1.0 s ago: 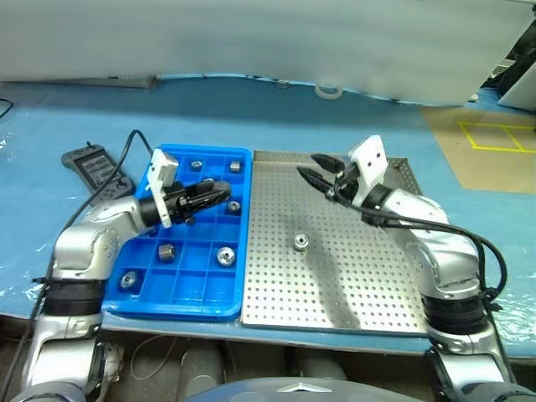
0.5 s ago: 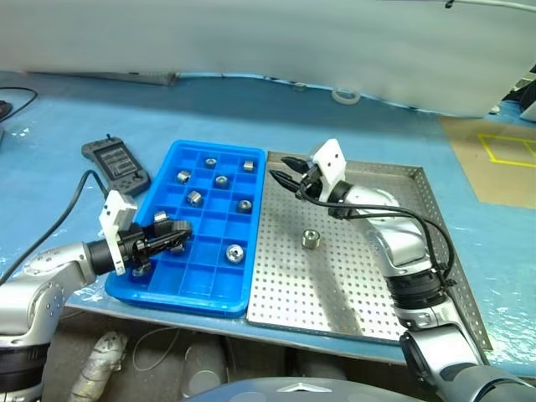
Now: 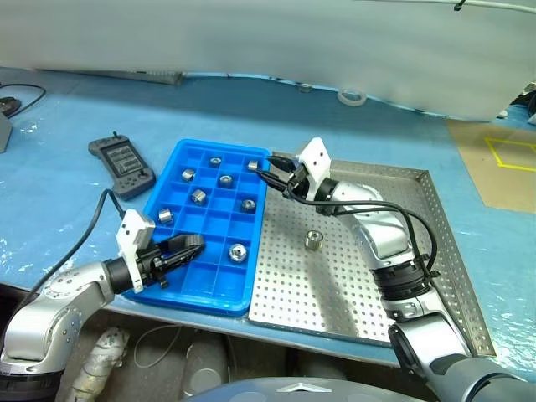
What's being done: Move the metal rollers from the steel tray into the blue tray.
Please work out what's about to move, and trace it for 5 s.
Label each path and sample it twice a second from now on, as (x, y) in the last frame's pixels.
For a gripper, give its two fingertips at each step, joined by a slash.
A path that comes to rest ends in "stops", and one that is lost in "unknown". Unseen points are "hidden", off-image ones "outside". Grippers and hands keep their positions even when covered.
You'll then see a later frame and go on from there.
metal roller: (195, 243) (204, 209) (211, 218) (219, 224) (216, 224) (217, 223) (216, 223) (214, 222) (237, 217) (250, 216) (248, 214)
metal roller: (314, 240) (312, 240) (313, 240) (313, 239) (311, 238) (311, 239) (299, 238) (258, 231) (227, 271) (233, 265) (229, 265)
left gripper: (201, 238)/(204, 247) (209, 203)/(211, 213) (214, 210)/(220, 218) (220, 202)/(235, 215) (239, 194)/(252, 211) (237, 192)/(250, 208) (230, 194)/(243, 209) (198, 191)/(211, 204) (166, 223)/(186, 235) (169, 218)/(189, 230) (177, 209)/(194, 222)
right gripper: (266, 157)/(255, 170) (268, 162)/(258, 175) (271, 161)/(261, 175) (279, 174)/(271, 189) (303, 214)/(294, 239) (310, 219)/(296, 245) (296, 227)/(290, 245) (251, 221)/(251, 241) (218, 260)/(224, 282) (224, 254)/(231, 278) (240, 210)/(239, 241)

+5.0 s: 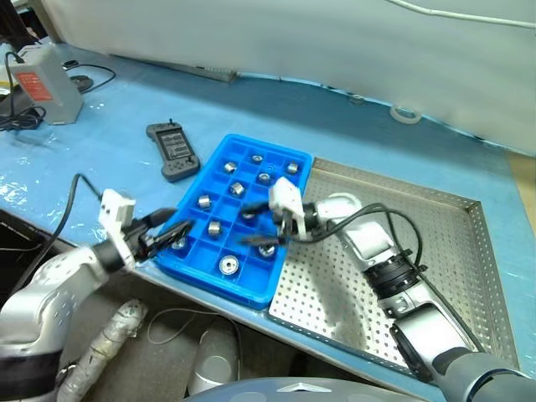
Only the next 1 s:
metal roller: (248, 214) (230, 217) (212, 220)
metal roller: (229, 265) (215, 271) (203, 275)
left gripper: (177, 209)/(194, 222) (223, 180)/(241, 192) (265, 161)/(283, 172)
right gripper: (240, 210)/(239, 241) (290, 178)/(287, 203) (341, 172)/(342, 191)

